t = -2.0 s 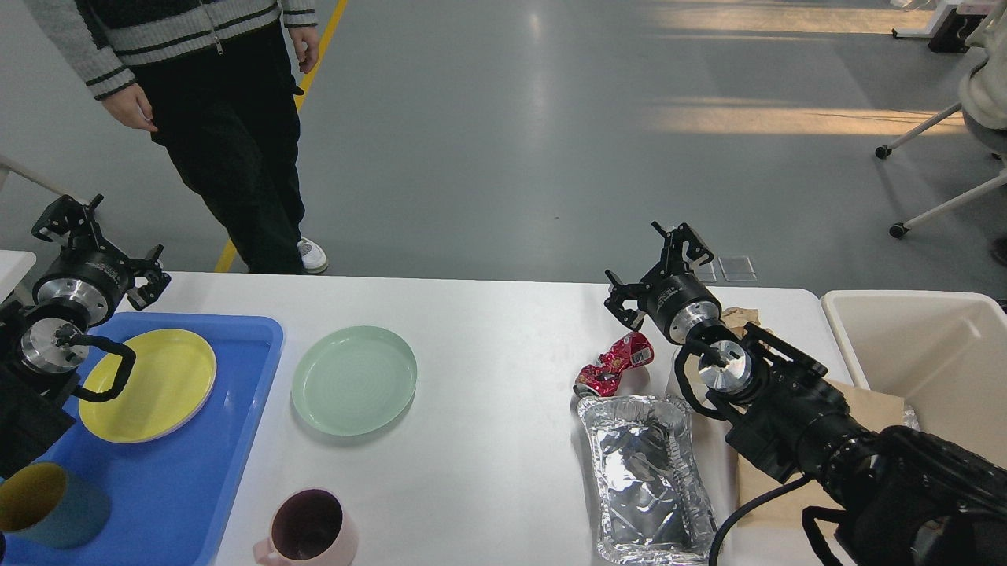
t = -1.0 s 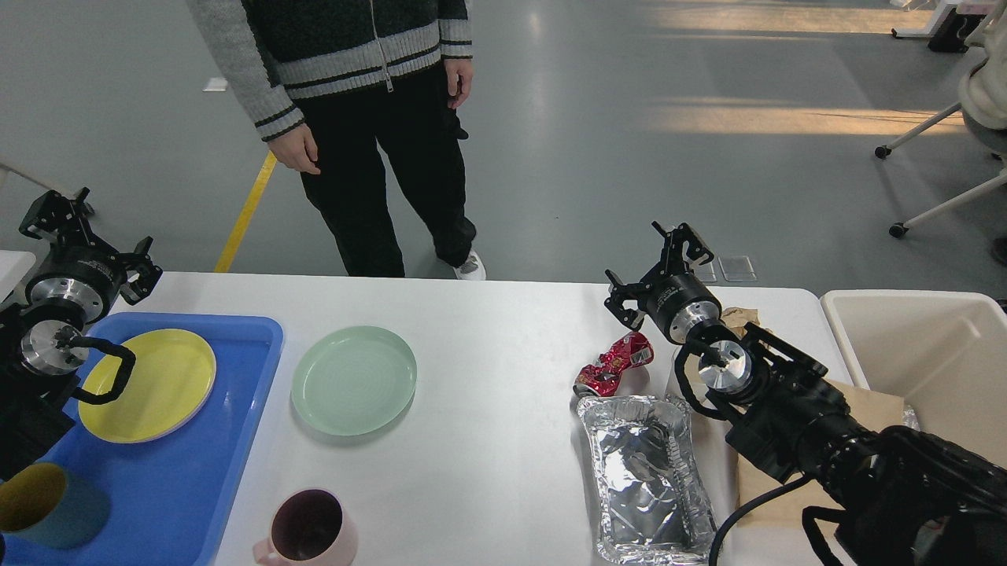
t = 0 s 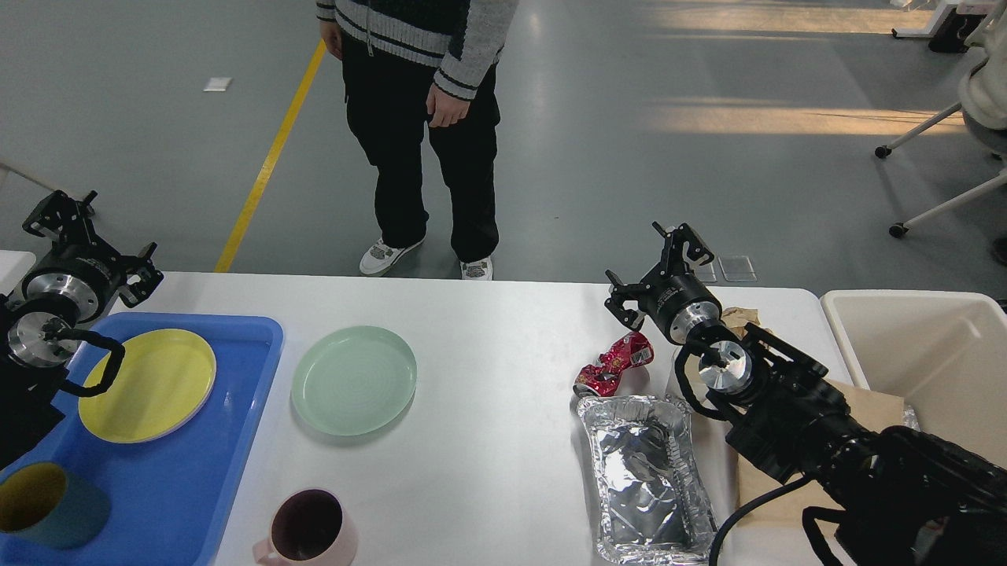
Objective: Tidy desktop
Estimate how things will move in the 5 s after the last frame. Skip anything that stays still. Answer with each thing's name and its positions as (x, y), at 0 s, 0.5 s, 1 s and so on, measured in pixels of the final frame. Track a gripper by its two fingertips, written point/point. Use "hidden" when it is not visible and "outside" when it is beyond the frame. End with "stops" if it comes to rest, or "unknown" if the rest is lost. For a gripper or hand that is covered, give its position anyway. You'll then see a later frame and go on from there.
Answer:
robot's left gripper: (94, 199)/(148, 246) (99, 199)/(152, 246) (112, 197)/(161, 246) (139, 178)/(166, 238) (203, 218)/(186, 278) (252, 246)/(223, 302) (310, 289)/(268, 341) (347, 332)/(298, 382) (372, 374)/(318, 424) (381, 417)/(322, 465) (374, 443)/(312, 490)

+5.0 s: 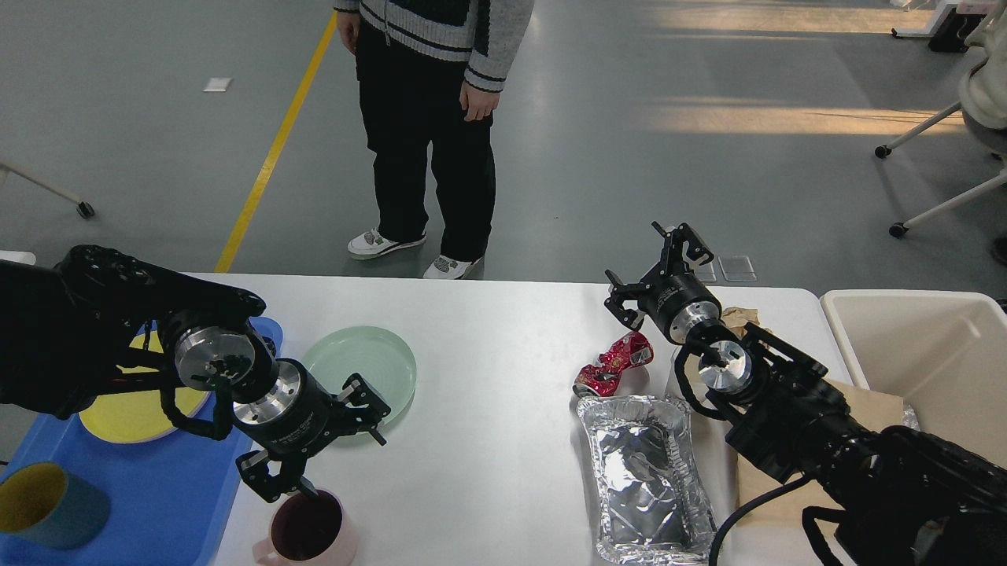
pink mug: (310, 531) (310, 531) (310, 531) (310, 531) (310, 531) (315, 536) (318, 550) (317, 557) (316, 556) (314, 554) (300, 550)
robot's left gripper: (376, 442)/(314, 489) (364, 466)/(301, 514) (361, 477)/(299, 525) (370, 482)/(310, 530) (372, 495)/(331, 529) (362, 517)/(344, 532) (351, 529)/(345, 535) (346, 526)/(341, 531) (347, 519)/(335, 530) (344, 531)/(344, 531) (342, 533)/(342, 533)

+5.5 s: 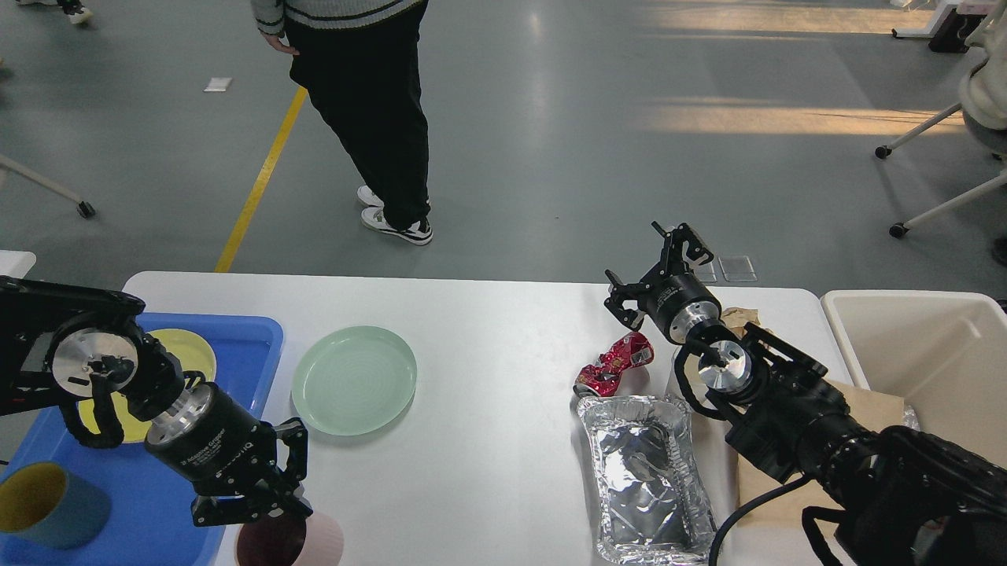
pink mug: (288, 546) (237, 509) (182, 488) (133, 487) (91, 493) (93, 502) (127, 497) (145, 509) (160, 508) (162, 508) (168, 496)
robot's left gripper: (307, 515)/(307, 515) (249, 469)/(249, 469) (197, 451)/(197, 451) (135, 433)/(135, 433) (105, 453)/(105, 454) (103, 460)/(102, 461) (137, 461)/(136, 462) (159, 470)/(158, 472) (168, 470)/(161, 478) (174, 468)/(161, 483) (188, 441)/(167, 467)

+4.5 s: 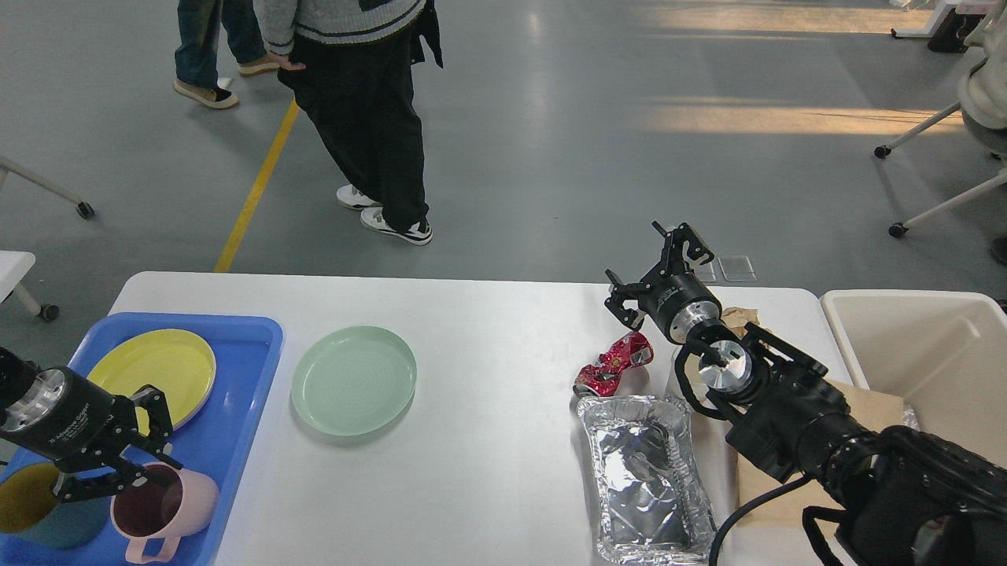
robot's left gripper: (175, 467)/(161, 485) (189, 438)/(169, 464) (199, 353)/(181, 383) (212, 308)/(191, 347) (202, 269)/(175, 330) (253, 263)/(225, 323) (308, 283)/(280, 340) (346, 303)/(324, 358) (348, 330)/(330, 386) (324, 373)/(305, 431) (309, 391)/(291, 448)

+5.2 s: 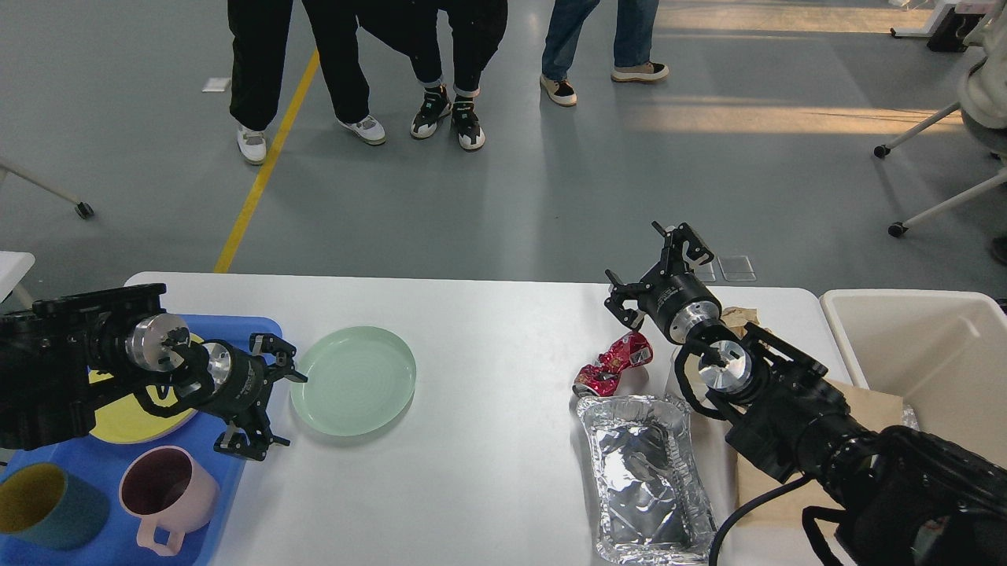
light green plate: (354, 380) (354, 380) (354, 380) (354, 380) (354, 380) (354, 380) (357, 377) (360, 373) (377, 373) (356, 345) (296, 334)
robot's left gripper: (301, 389)/(284, 446) (324, 368)/(311, 424) (325, 380)/(313, 436) (337, 388)/(325, 443) (342, 392)/(330, 445) (345, 398)/(336, 442) (351, 412)/(346, 437) (358, 427)/(358, 428) (357, 429)/(357, 429) (337, 404)/(337, 404) (272, 394)/(272, 394)

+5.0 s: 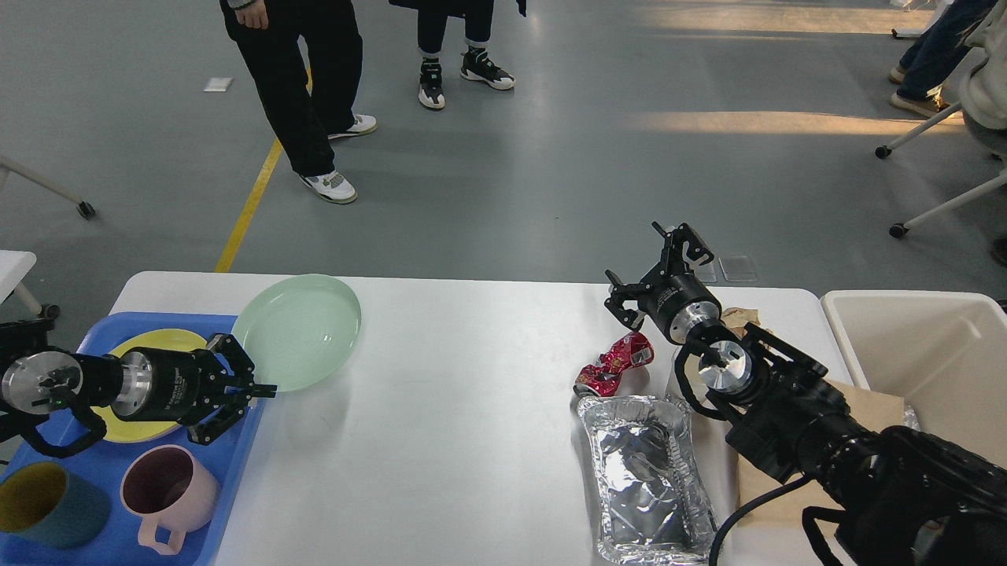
light green plate: (294, 333) (244, 331) (195, 330) (152, 341) (118, 351) (100, 361) (113, 365) (135, 374) (133, 377) (115, 372) (126, 384)
robot's left gripper: (270, 394)/(270, 394) (220, 394)/(220, 394) (166, 394)/(166, 394) (107, 395)/(107, 395) (82, 414)/(82, 414) (72, 423)/(72, 423) (94, 423)/(94, 423) (115, 436)/(115, 436) (107, 434)/(107, 434) (95, 417)/(90, 441) (85, 401)/(75, 449)

